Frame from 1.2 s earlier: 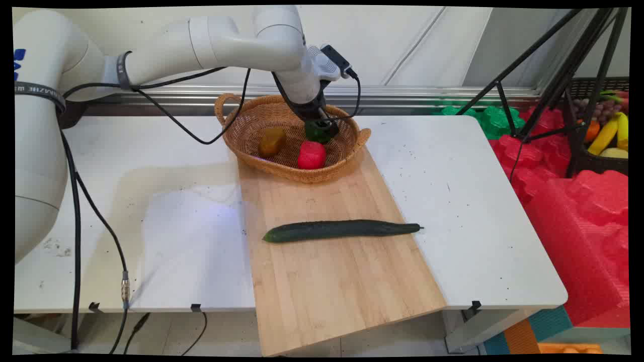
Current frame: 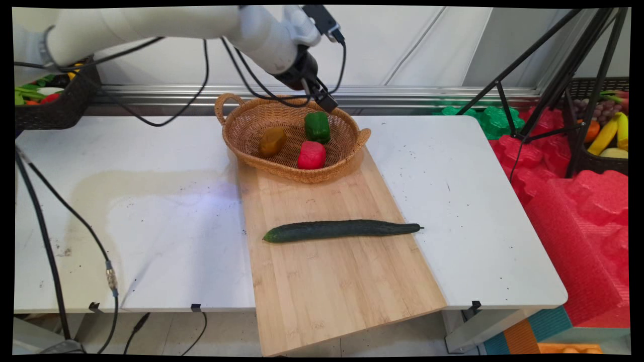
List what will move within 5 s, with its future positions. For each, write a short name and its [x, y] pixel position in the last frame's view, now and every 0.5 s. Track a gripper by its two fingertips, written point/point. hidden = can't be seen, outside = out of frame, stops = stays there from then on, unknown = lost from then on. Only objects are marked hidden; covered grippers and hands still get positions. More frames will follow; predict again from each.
black robot gripper: [333, 109]/[316, 93] [320, 111]/[305, 85] [303, 120]/[291, 86] [288, 130]/[277, 93] [277, 136]/[268, 98] [277, 141]/[268, 101] [290, 158]/[285, 115] [319, 188]/[317, 142] [333, 211]/[333, 167] [337, 230]/[337, 190] [338, 245]/[337, 211]

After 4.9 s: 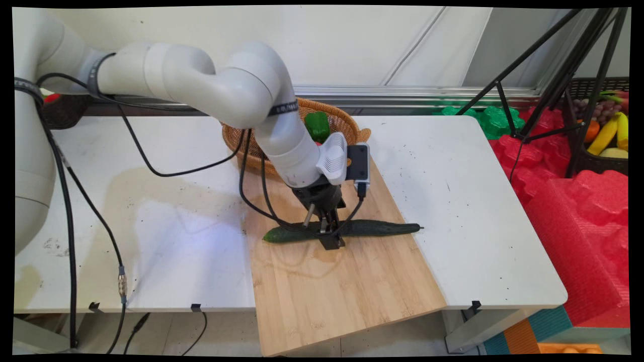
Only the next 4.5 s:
long dark green cucumber: [340, 229] [340, 228] [341, 223] [351, 178] [345, 109] [320, 58] [295, 49] [282, 62] [277, 80] [273, 96]
black robot gripper: [338, 246]/[337, 209] [340, 238]/[339, 220] [340, 231]/[339, 214] [351, 186]/[349, 170] [347, 117]/[342, 102] [324, 66]/[316, 53] [300, 58]/[291, 46] [287, 71]/[277, 60] [282, 87]/[271, 77] [280, 100]/[268, 92]

